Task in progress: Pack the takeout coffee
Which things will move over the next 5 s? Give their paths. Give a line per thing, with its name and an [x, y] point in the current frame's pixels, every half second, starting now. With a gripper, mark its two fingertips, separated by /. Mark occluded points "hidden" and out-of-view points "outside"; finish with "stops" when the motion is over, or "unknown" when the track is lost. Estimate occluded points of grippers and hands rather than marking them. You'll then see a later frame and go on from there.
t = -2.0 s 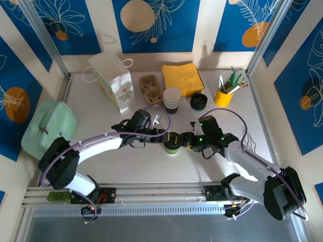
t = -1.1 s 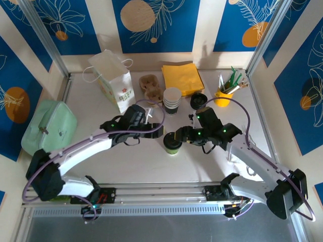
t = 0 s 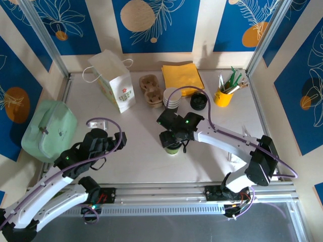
green coffee cup with black lid: [172, 144] [172, 144] [172, 144] [172, 144] [173, 143] [195, 129] [213, 116] [216, 111] stops
robot's right gripper: [167, 141]/[183, 135] [167, 141]/[181, 136] [167, 142]/[182, 137] [168, 143]/[182, 138] [169, 142]/[182, 137] [191, 127]/[203, 125] [210, 114]/[222, 115] [214, 105]/[226, 107] [214, 105]/[227, 107] [213, 104]/[227, 106] [213, 102]/[227, 105]

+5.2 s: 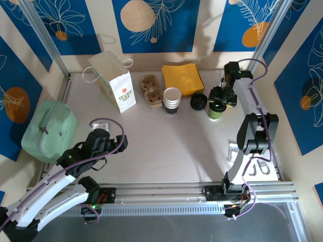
brown cardboard cup carrier: [151, 89] [151, 89] [151, 89] [151, 89] [151, 89] [151, 89] [151, 89] [150, 89] [150, 88] [149, 85] [147, 83]
robot's left gripper: [107, 140]/[124, 138] [108, 137]/[125, 135] [123, 127]/[138, 126] [138, 113]/[150, 109] [140, 105]/[145, 101] [144, 103]/[149, 100] [147, 101]/[150, 99] [148, 99]/[149, 98] [147, 97]/[148, 97] [146, 95]/[146, 94] [141, 89]/[141, 89]
robot's right gripper: [213, 102]/[227, 105] [207, 95]/[219, 100] [182, 120]/[194, 120] stops

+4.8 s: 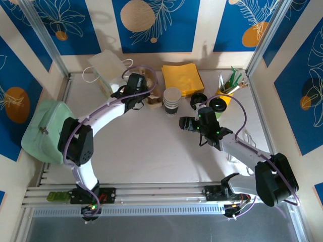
brown cardboard cup carrier: [148, 84] [145, 86] [143, 103] [149, 122] [152, 133] stops
robot's left gripper: [143, 90]/[144, 90] [136, 92]/[137, 92] [131, 112]/[131, 112] [135, 128]/[135, 128] [136, 135]/[136, 135] stops
robot's right gripper: [183, 120]/[195, 120] [183, 119]/[195, 119] [183, 118]/[194, 117] [165, 124]/[176, 118] [154, 137]/[166, 127] [150, 137]/[161, 128] [147, 136]/[158, 128] [148, 135]/[157, 128] stops

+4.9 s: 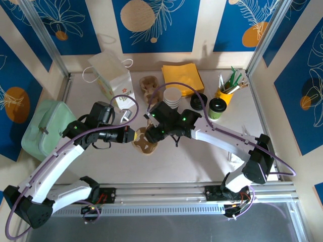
brown cardboard cup carrier: [151, 134] [151, 134] [152, 134] [152, 134] [156, 136] [161, 138] [165, 137] [168, 136] [170, 134] [172, 134] [176, 133]
white paper bag: [113, 82] [113, 82] [113, 82] [113, 82] [113, 82] [113, 82] [113, 82] [113, 82] [114, 81] [115, 88] [116, 107]
robot's left gripper: [136, 136]/[136, 136] [136, 136]/[136, 136] [136, 136]/[136, 136] [133, 135]/[137, 136] [113, 115]/[125, 115] [92, 92]/[105, 85] [96, 79]/[105, 75] [96, 77]/[102, 74] [99, 77]/[101, 76] [101, 78]/[101, 78] [101, 100]/[101, 100]
robot's right gripper: [150, 135]/[158, 129] [150, 136]/[158, 130] [149, 136]/[157, 130] [150, 135]/[157, 131] [154, 137]/[160, 132] [159, 138]/[166, 134] [163, 139]/[170, 134] [166, 138]/[173, 133] [167, 136]/[174, 132] [170, 136]/[177, 133] [173, 135]/[181, 132]

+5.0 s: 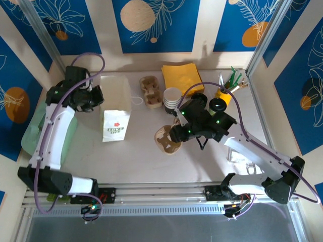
brown cardboard cup carrier: [176, 133] [181, 129] [191, 123] [188, 116] [170, 115] [166, 117] [163, 119] [161, 122] [159, 127] [158, 131] [157, 134]
white paper bag: [116, 107] [129, 124] [149, 131] [156, 132] [158, 133] [158, 134] [158, 134] [158, 133] [158, 135] [158, 137] [157, 138]
robot's left gripper: [101, 100]/[101, 100] [112, 118]/[112, 118] [134, 127]/[134, 126] [142, 125]/[142, 125] [142, 126]/[142, 126] [142, 128]/[142, 128] stops
robot's right gripper: [173, 135]/[181, 132] [177, 132]/[184, 129] [187, 123]/[195, 121] [186, 117]/[194, 113] [167, 117]/[174, 112] [167, 118]/[173, 110] [164, 117]/[168, 108] [162, 121]/[166, 113] [160, 127]/[164, 119] [158, 132]/[161, 123] [158, 135]/[162, 127]

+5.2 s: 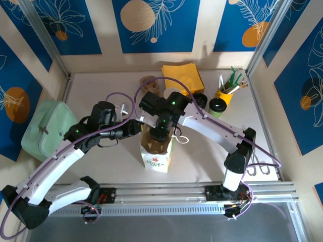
brown cardboard cup carrier: [157, 135] [157, 136] [157, 138] [158, 140] [158, 140] [157, 141] [156, 141] [156, 142] stops
white paper bag: [157, 139] [157, 140] [156, 141] [156, 141] [155, 141] stops
robot's left gripper: [139, 129]/[143, 128] [138, 130]/[142, 129] [140, 130]/[141, 130] [139, 128]/[140, 128] [139, 129]/[139, 129] [138, 129]/[138, 128] [136, 128]/[137, 128] [126, 124]/[132, 124] [123, 123]/[129, 123] stops
robot's right gripper: [158, 137]/[162, 129] [158, 138]/[162, 130] [157, 140]/[161, 132] [159, 142]/[163, 135] [159, 143]/[162, 135] [158, 143]/[162, 135] [158, 144]/[162, 136] [156, 146]/[160, 139] [155, 148]/[159, 141] [154, 150]/[159, 141] [154, 150]/[159, 138]

